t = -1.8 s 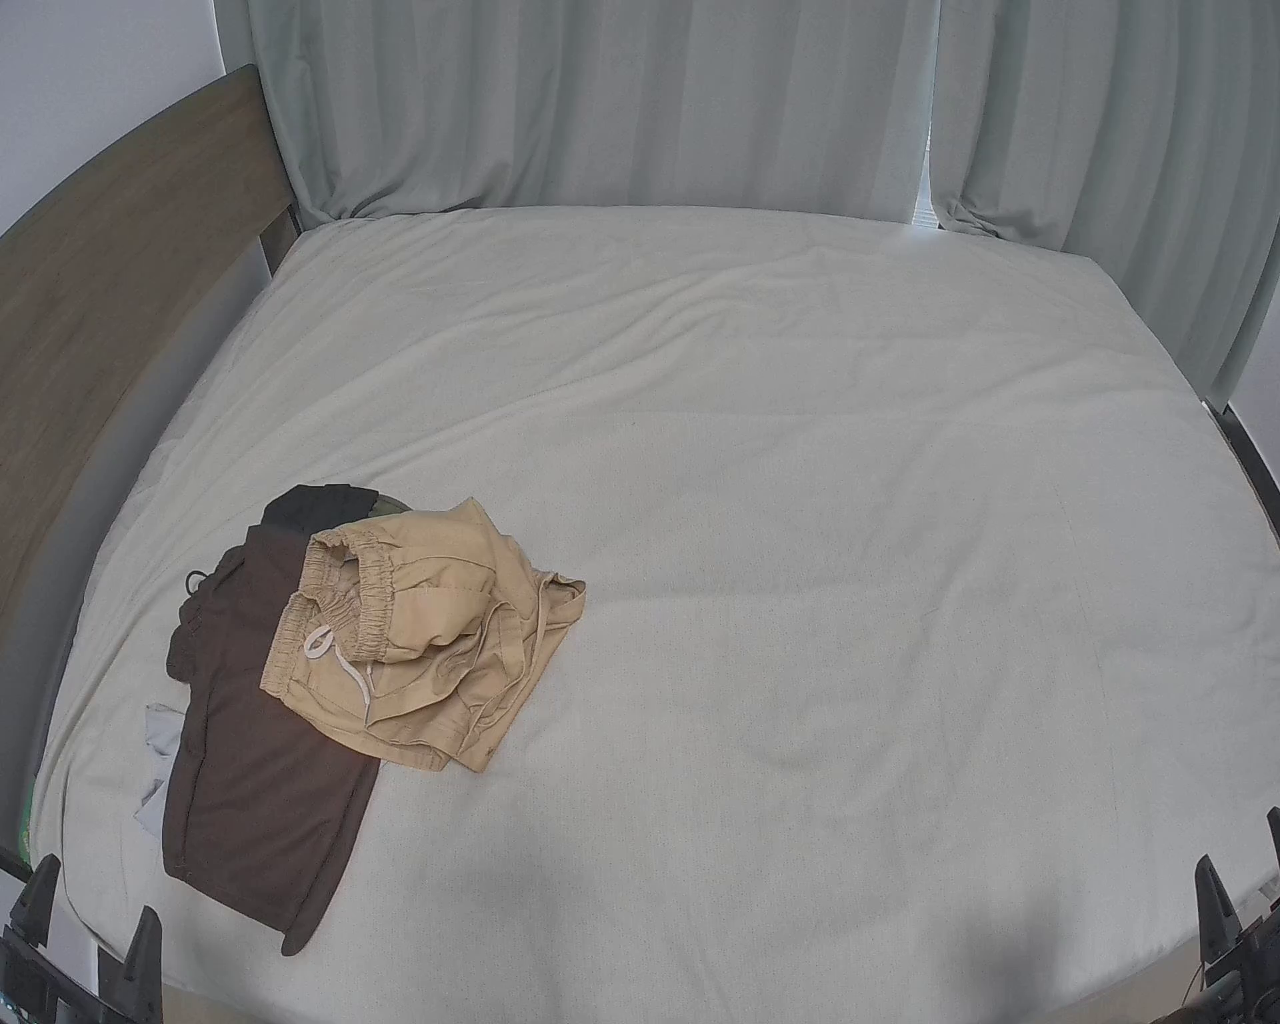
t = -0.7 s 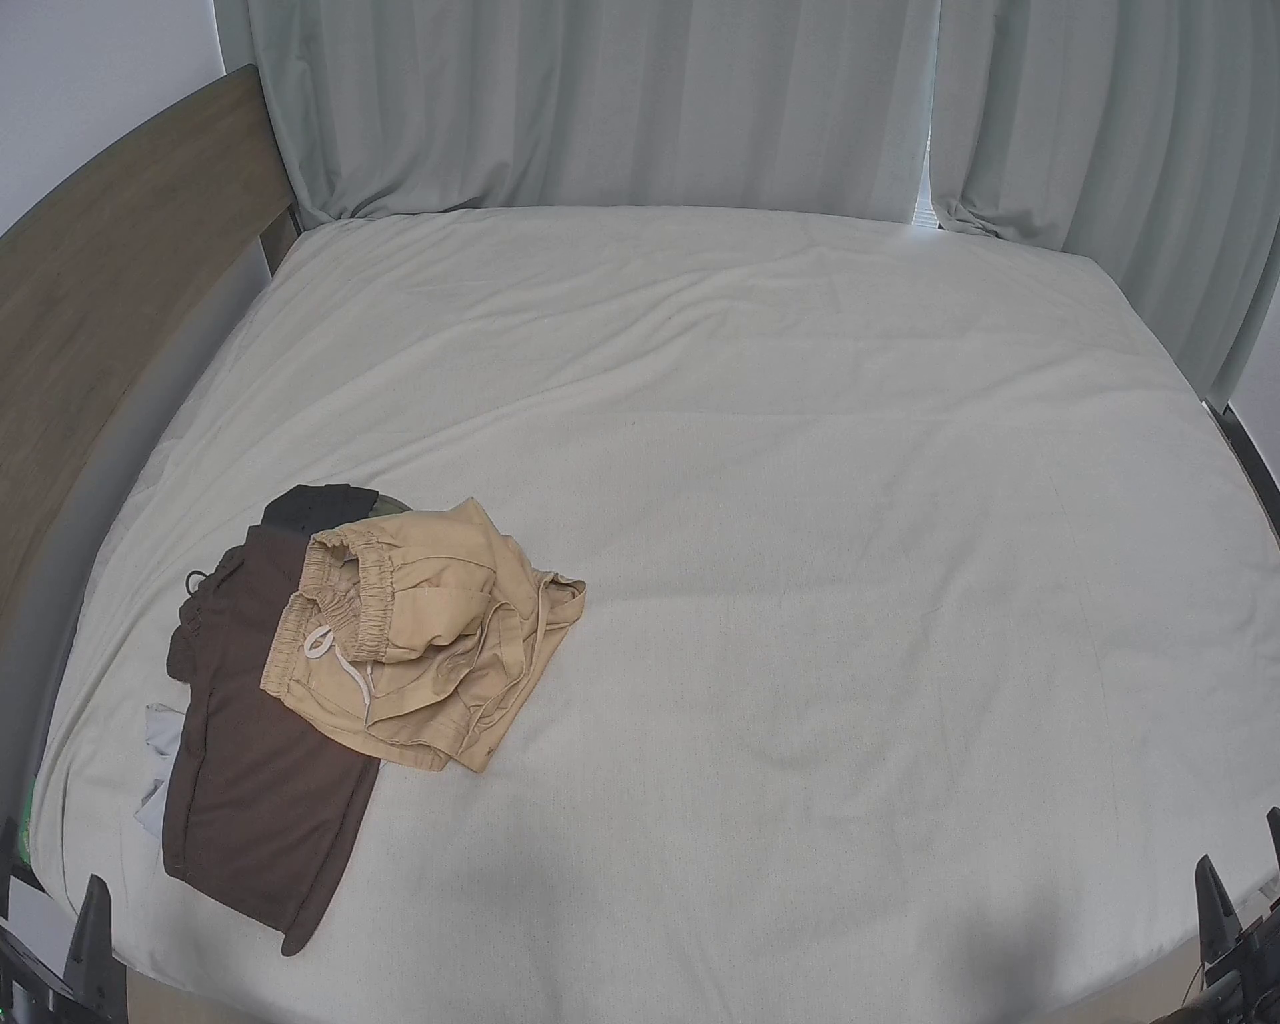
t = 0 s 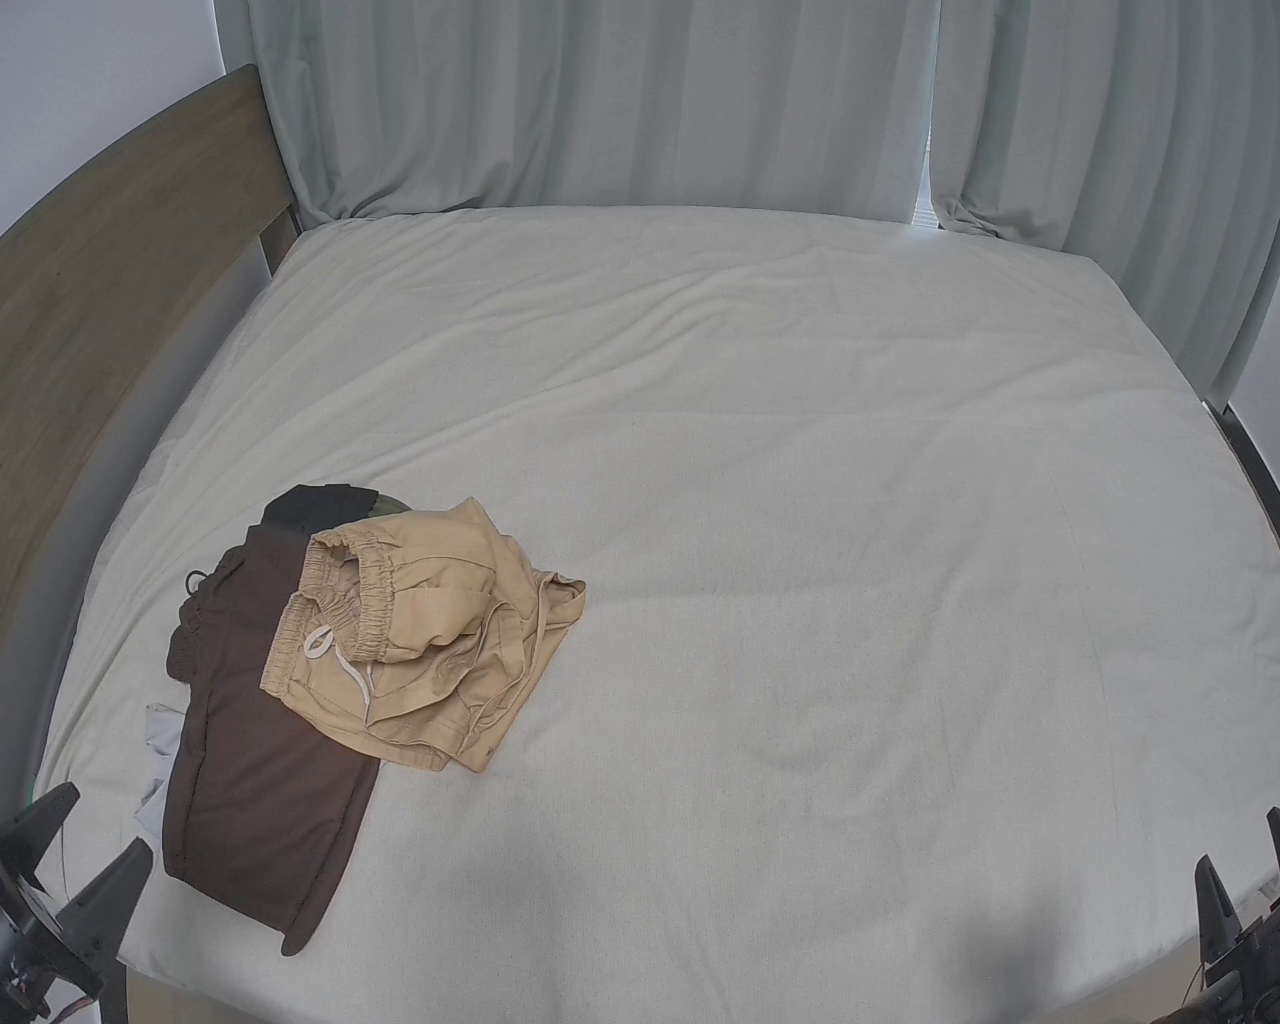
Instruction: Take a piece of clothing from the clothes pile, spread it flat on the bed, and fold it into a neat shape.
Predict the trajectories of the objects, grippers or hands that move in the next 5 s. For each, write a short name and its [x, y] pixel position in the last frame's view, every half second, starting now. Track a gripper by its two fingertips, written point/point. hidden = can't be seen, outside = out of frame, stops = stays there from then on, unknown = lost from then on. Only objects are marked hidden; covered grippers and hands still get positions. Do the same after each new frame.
robot's left gripper: [75, 782]/[141, 839] [116, 657]/[180, 679] [181, 621]/[235, 631] [212, 598]/[268, 597] [254, 595]/[312, 589] [290, 583]/[348, 575] [332, 581]/[393, 572] [366, 578]/[427, 571] [396, 577]/[458, 571] [431, 569]/[435, 568] [427, 574]/[431, 573]

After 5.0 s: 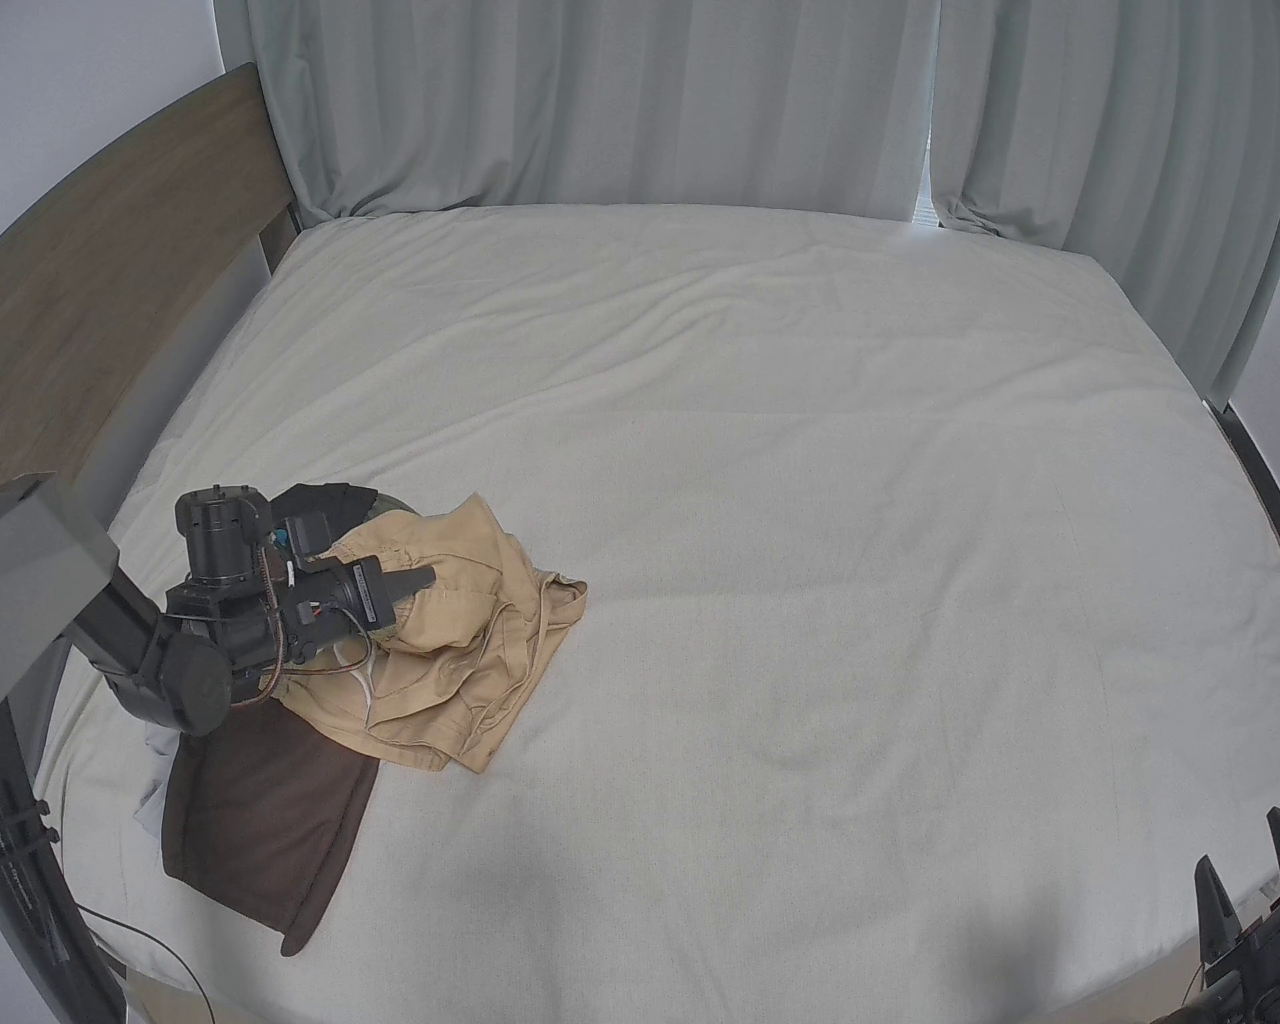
tan drawstring shorts: [422, 634] [425, 635] [428, 636] [430, 642] [433, 634] [452, 628] [524, 611] [625, 592] [701, 606] [765, 640] [851, 649]
robot's left gripper: [427, 574]/[431, 573] [413, 581]/[416, 580] [395, 573]/[398, 572] [379, 550]/[382, 548] [389, 487]/[391, 482] [397, 409]/[398, 402] [464, 321]/[464, 312] [590, 288]/[590, 278] [735, 272]/[737, 261] [910, 370]/[914, 361] [1017, 320]/[1021, 310]

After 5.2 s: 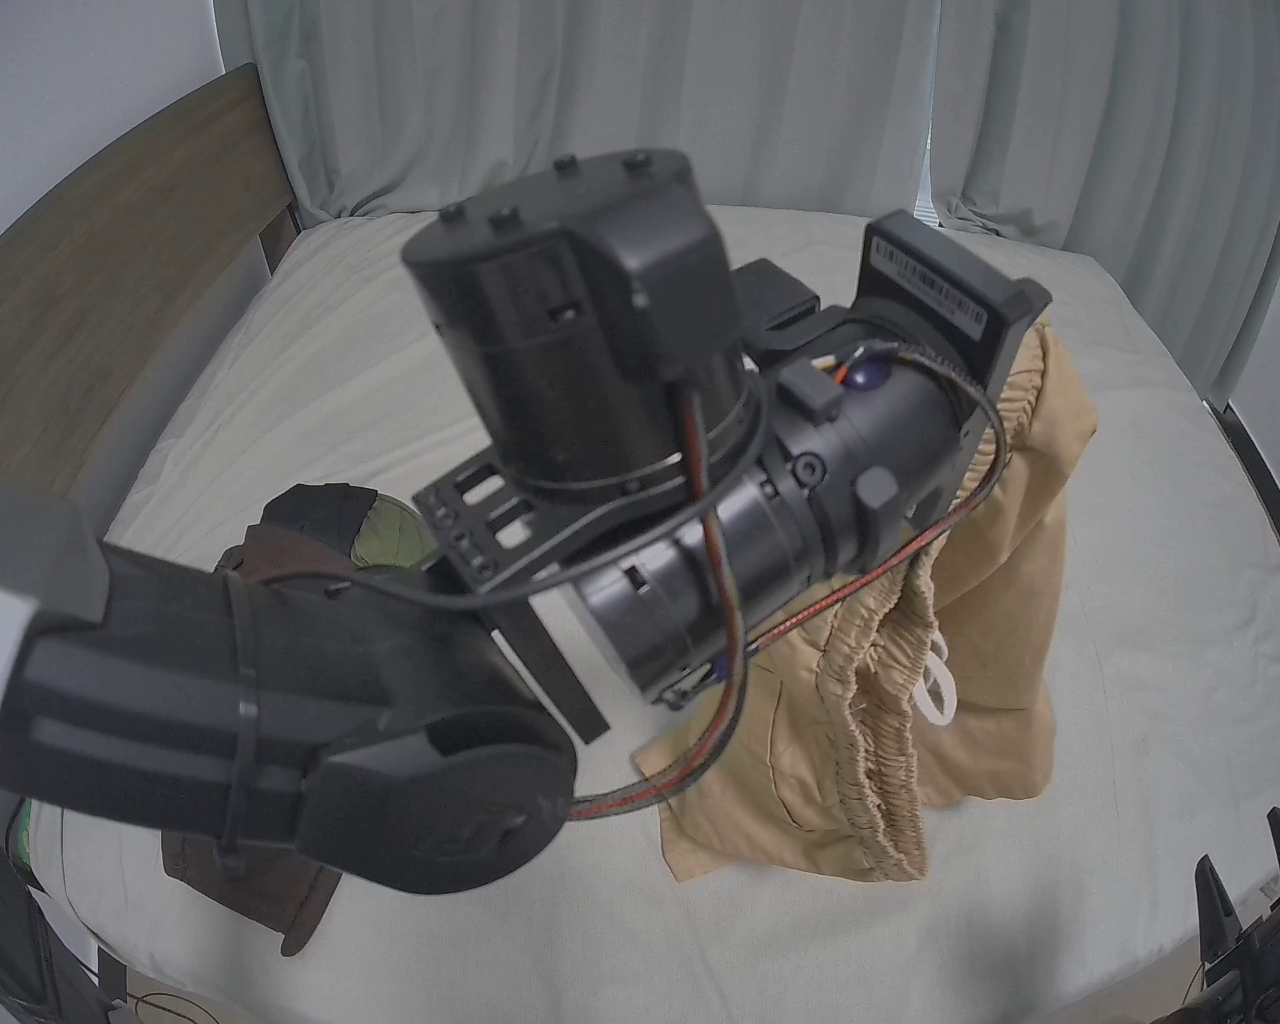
tan drawstring shorts: [892, 644] [864, 652] [758, 670] [716, 698] [690, 715] stops
robot's left gripper: [1042, 283]/[1045, 273] [938, 341]/[941, 332] [761, 436]/[764, 428] [661, 521]/[664, 516] [617, 605]/[621, 602] [601, 621]/[605, 619] [586, 651]/[591, 650] [586, 653]/[591, 652] [586, 650]/[591, 649] stops
robot's right gripper: [1209, 851]/[1274, 807] [1209, 851]/[1274, 807] [1209, 852]/[1274, 807] [1209, 852]/[1274, 807] [1209, 852]/[1274, 807] [1209, 852]/[1274, 807] [1209, 852]/[1274, 807] [1209, 852]/[1274, 807] [1256, 807]/outside [1264, 723]/outside [1219, 610]/[1216, 584]

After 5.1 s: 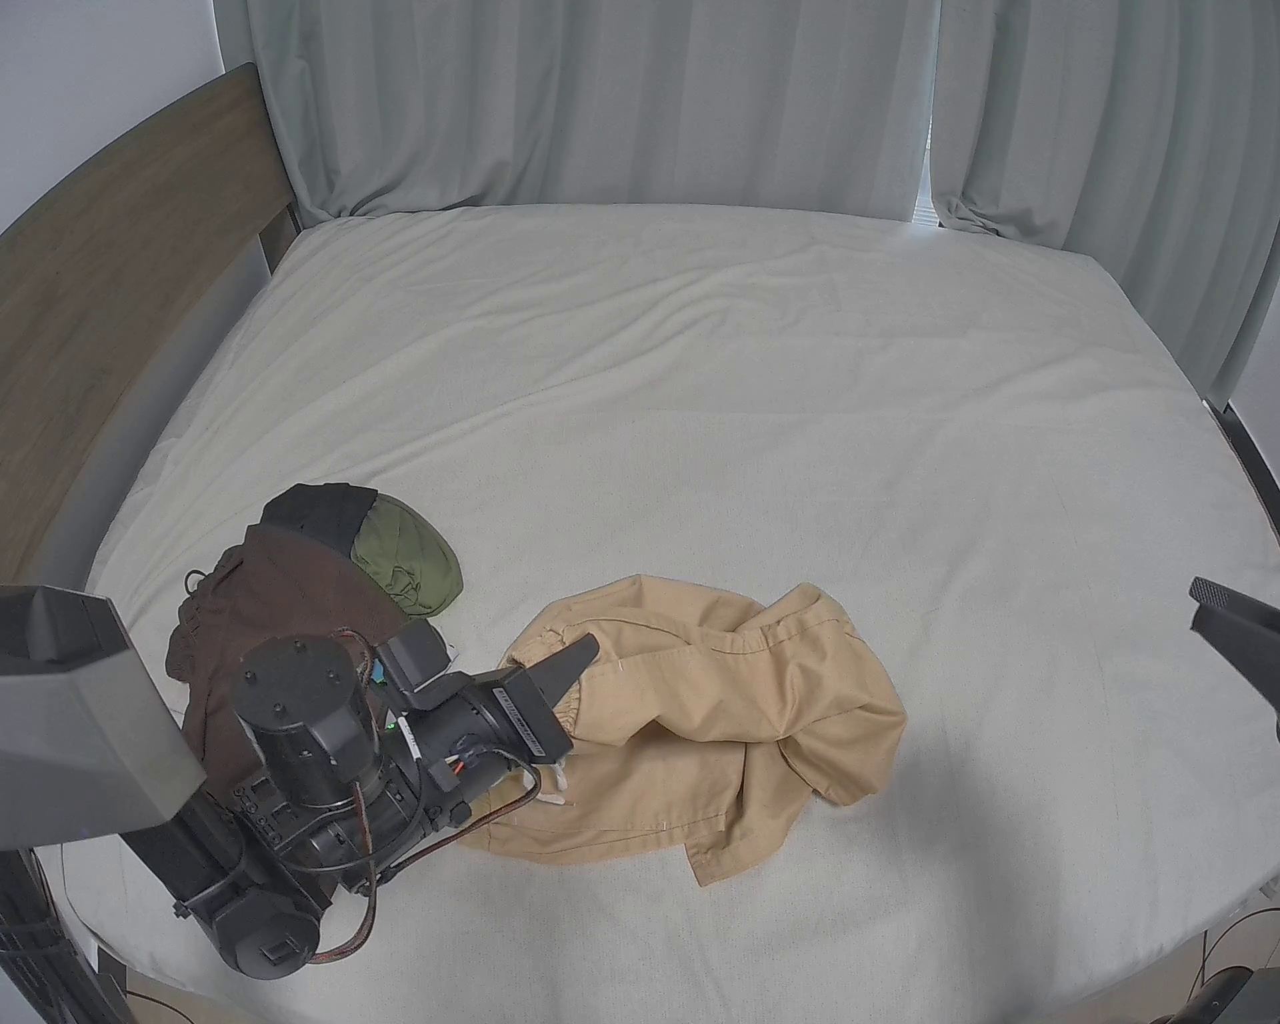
tan drawstring shorts: [686, 722] [686, 722] [682, 720] [671, 718] [658, 715] [654, 714] [654, 714] [655, 710] [651, 714] [642, 724] [640, 728]
robot's left gripper: [586, 642]/[591, 640] [584, 640]/[590, 639] [562, 628]/[567, 627] [512, 608]/[516, 606] [485, 597]/[489, 595] [472, 589]/[476, 587] [475, 589]/[479, 587] [475, 586]/[479, 584] [472, 572]/[476, 569] [460, 563]/[464, 561] [461, 564]/[465, 562]
robot's right gripper: [1201, 596]/[1196, 572] [1104, 521]/[1111, 514] [1017, 566]/[1038, 581] [946, 630]/[976, 654] [907, 677]/[940, 703] [878, 726]/[914, 755] [837, 728]/[874, 761] [849, 734]/[850, 735] [845, 766]/[846, 767] [816, 851]/[818, 851] [808, 820]/[848, 831]

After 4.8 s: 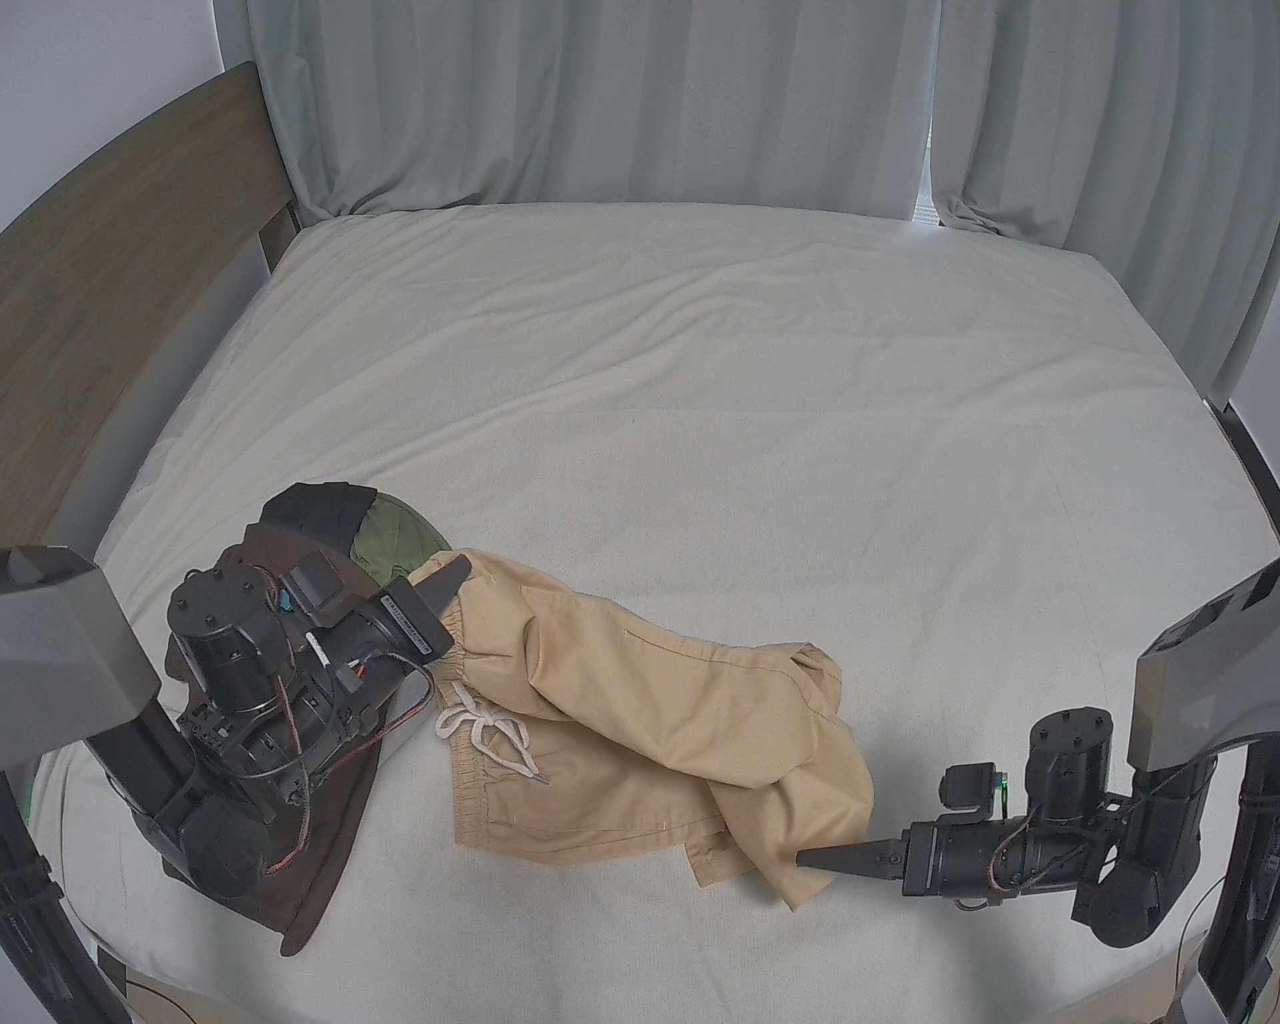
tan drawstring shorts: [640, 728] [640, 728] [645, 724] [649, 721] [649, 720] [647, 719] [646, 713] stops
robot's left gripper: [460, 563]/[464, 561] [462, 565]/[466, 563] [463, 564]/[467, 561] [461, 562]/[465, 560] [463, 562]/[467, 560] [464, 562]/[468, 560] [464, 555]/[468, 552] [454, 510]/[458, 507] [450, 514]/[454, 511] [458, 548]/[462, 546] [459, 547]/[462, 545]
robot's right gripper: [801, 848]/[838, 854] [807, 799]/[846, 815] [827, 722]/[854, 753] [870, 644]/[890, 686] [852, 640]/[872, 688] [833, 625]/[852, 675] [846, 670]/[847, 672] [898, 631]/[898, 633] [897, 692]/[897, 694] [872, 676]/[885, 703] [856, 630]/[875, 666]

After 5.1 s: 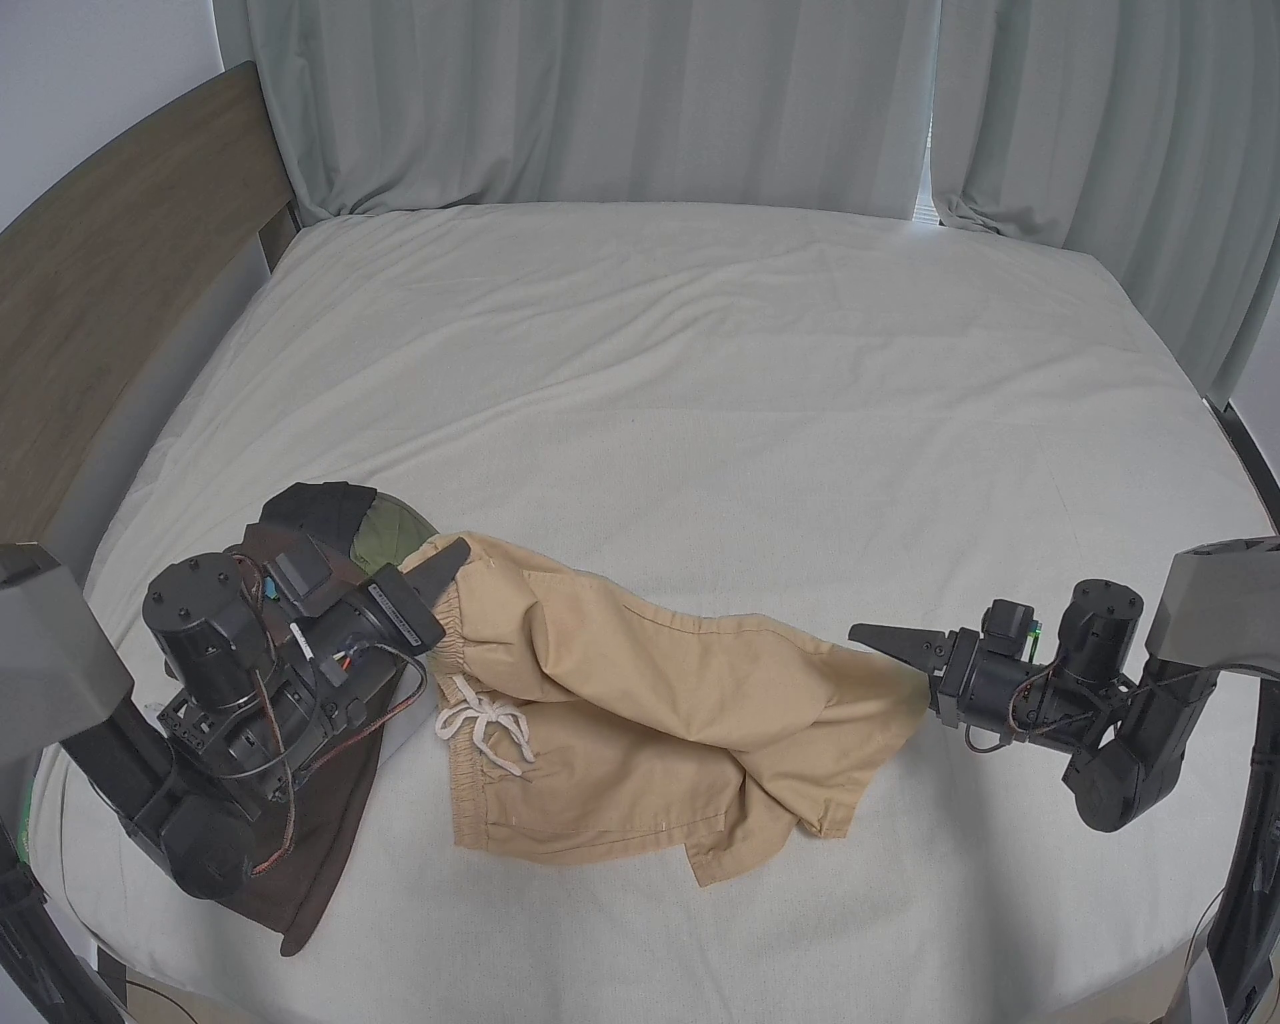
tan drawstring shorts: [648, 708] [648, 706] [659, 680] [671, 658] [675, 651] [678, 647] [678, 641] [680, 638] stops
robot's left gripper: [459, 547]/[462, 545] [459, 543]/[462, 541] [484, 494]/[488, 491] [487, 451]/[490, 449] [457, 460]/[460, 459] [423, 476]/[426, 475] [409, 477]/[412, 476] [404, 484]/[407, 483] [400, 486]/[403, 485] [389, 486]/[392, 485] [396, 478]/[399, 477]
robot's right gripper: [855, 626]/[873, 663] [857, 630]/[861, 638] [893, 599]/[893, 601] [941, 595]/[941, 597] [973, 565]/[973, 567] [997, 542]/[997, 544] [1009, 530]/[1009, 532] [1015, 528]/[1015, 529] [1016, 527]/[1015, 529] [1016, 527]/[1016, 529] [1014, 503]/[1014, 505]

